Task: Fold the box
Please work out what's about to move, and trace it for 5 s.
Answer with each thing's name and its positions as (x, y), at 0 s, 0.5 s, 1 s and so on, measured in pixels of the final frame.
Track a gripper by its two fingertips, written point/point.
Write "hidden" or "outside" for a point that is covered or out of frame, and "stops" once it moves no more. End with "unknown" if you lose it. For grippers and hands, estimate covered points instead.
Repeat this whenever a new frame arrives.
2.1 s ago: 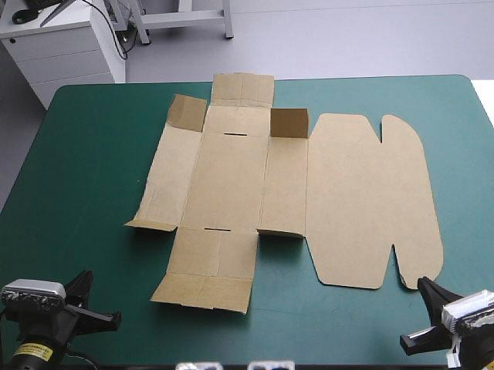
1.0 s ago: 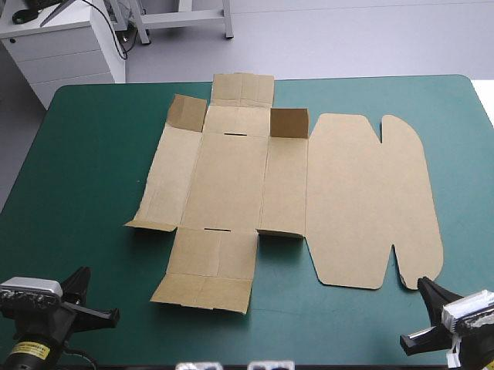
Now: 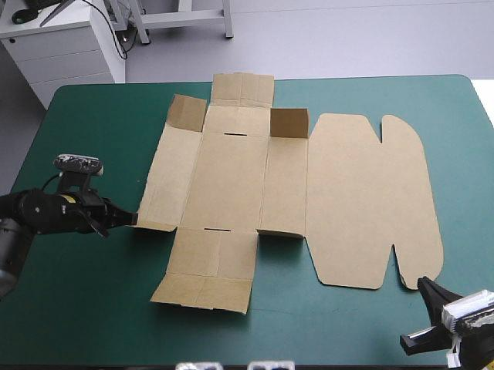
brown cardboard box: (287, 194) (287, 194) (287, 194) (288, 194) (289, 194) (287, 194) (274, 208) (259, 228) (260, 234) (271, 234) (277, 236)
left gripper: (107, 200)/(112, 203) (116, 196)/(117, 196) (125, 192)/(122, 190) (144, 193)/(141, 192) (163, 193)/(159, 195) (174, 193)/(171, 196) (168, 188)/(164, 192) (173, 173)/(169, 173) (192, 161)/(190, 157) (219, 153)/(218, 149) (232, 153)/(232, 149)

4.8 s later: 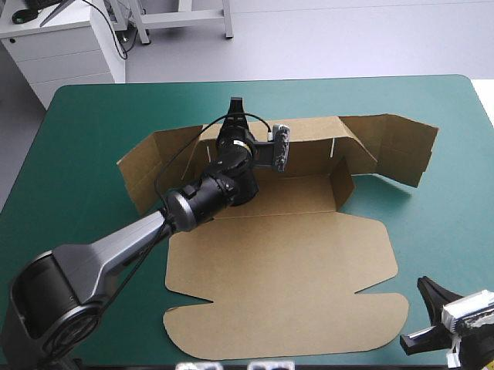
brown cardboard box: (278, 234) (275, 241) (273, 244) (271, 244) (270, 244) (267, 244) (265, 245) (263, 245) (260, 247) (258, 248) (256, 248)
left gripper: (235, 148)/(235, 143) (227, 161)/(227, 157) (225, 168)/(225, 163) (226, 170)/(226, 165) (227, 171)/(227, 166) (220, 166)/(220, 162) stops
right gripper: (419, 281)/(425, 277) (419, 281)/(425, 277) (411, 248)/(416, 244) (397, 193)/(402, 190) (377, 135)/(381, 131) (354, 130)/(358, 127) (354, 153)/(358, 150) (348, 167)/(352, 165) (338, 180)/(341, 176) (332, 193)/(335, 189) (330, 195)/(333, 190)

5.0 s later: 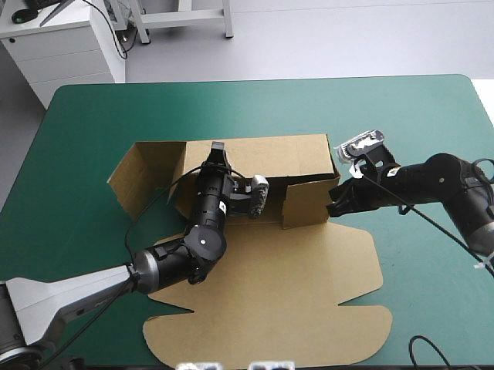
left gripper: (219, 166)/(219, 162) (219, 166)/(219, 162) (219, 166)/(219, 162) (216, 166)/(216, 161) (213, 165)/(213, 160) (220, 173)/(221, 164) (235, 189)/(237, 172) (250, 204)/(252, 179) (225, 211)/(227, 184) (174, 213)/(175, 188) (123, 216)/(123, 191)
right gripper: (330, 195)/(333, 190) (334, 199)/(337, 195) (308, 204)/(320, 200) (310, 196)/(320, 193) (311, 188)/(320, 186) (313, 182)/(320, 180) (314, 178)/(320, 176) (315, 173)/(321, 171) (317, 171)/(322, 170) (319, 171)/(324, 170) (321, 171)/(326, 170)

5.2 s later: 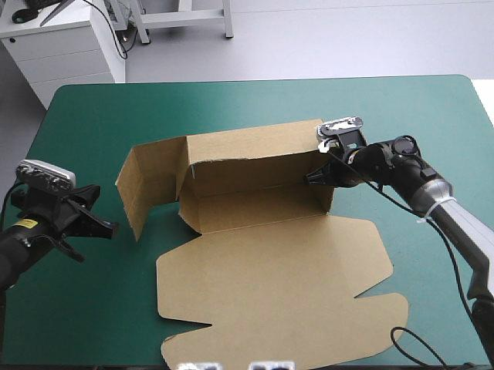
brown cardboard box: (265, 247) (265, 247) (278, 252) (272, 261) (271, 260) (271, 256) (270, 254) (270, 254) (270, 254) (279, 245) (300, 222)
left gripper: (98, 197)/(96, 186) (88, 194)/(85, 188) (85, 184)/(82, 179) (99, 185)/(96, 180) (100, 185)/(97, 180) (101, 185)/(98, 180) (102, 185)/(98, 181) (103, 186)/(99, 181) (104, 186)/(101, 182) (102, 183)/(99, 179) (99, 176)/(96, 171)
right gripper: (321, 171)/(326, 170) (323, 172)/(328, 170) (344, 181)/(350, 179) (340, 190)/(346, 189) (333, 180)/(339, 180) (327, 171)/(333, 170) (325, 173)/(331, 172) (326, 180)/(332, 179) (327, 186)/(333, 185) (340, 182)/(346, 181) (369, 164)/(375, 163)

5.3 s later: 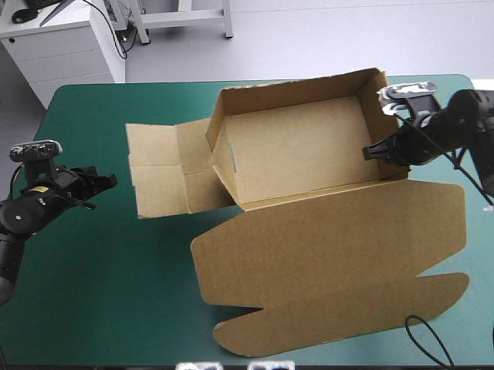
brown cardboard box: (312, 210) (298, 197) (285, 185) (274, 192) (264, 208) (278, 211) (282, 214) (283, 214) (284, 215) (281, 216) (279, 217)
left gripper: (96, 172)/(93, 166) (102, 173)/(99, 168) (109, 174)/(106, 169) (141, 173)/(138, 168) (154, 168)/(151, 162) (170, 159)/(167, 154) (176, 160)/(173, 153) (182, 163)/(178, 155) (186, 167)/(183, 158) (186, 174)/(183, 160) (185, 181)/(182, 163)
right gripper: (385, 154)/(391, 153) (390, 149)/(396, 147) (395, 143)/(401, 142) (384, 140)/(390, 139) (352, 152)/(359, 151) (347, 150)/(353, 149) (344, 153)/(350, 151) (344, 153)/(351, 152) (343, 153)/(350, 152) (337, 154)/(343, 152) (330, 154)/(336, 152)

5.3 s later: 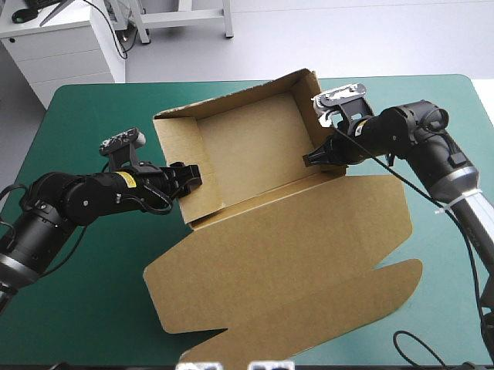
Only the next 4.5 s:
brown cardboard box: (278, 218) (278, 214) (278, 210) (278, 207) (273, 218) (267, 230) (274, 238) (277, 242) (279, 238) (279, 238)
left gripper: (185, 184)/(182, 164) (180, 178)/(180, 163) (174, 172)/(177, 162) (169, 166)/(174, 160) (178, 161)/(183, 157) (187, 156)/(192, 154) (200, 165)/(205, 164) (203, 171)/(212, 171) (191, 171)/(225, 175) (194, 133)/(227, 134)
right gripper: (326, 154)/(333, 153) (327, 151)/(333, 149) (328, 148)/(334, 146) (328, 144)/(334, 143) (325, 152)/(331, 151) (321, 161)/(327, 160) (324, 170)/(330, 169) (325, 176)/(333, 175) (316, 177)/(344, 173) (313, 146)/(341, 140)

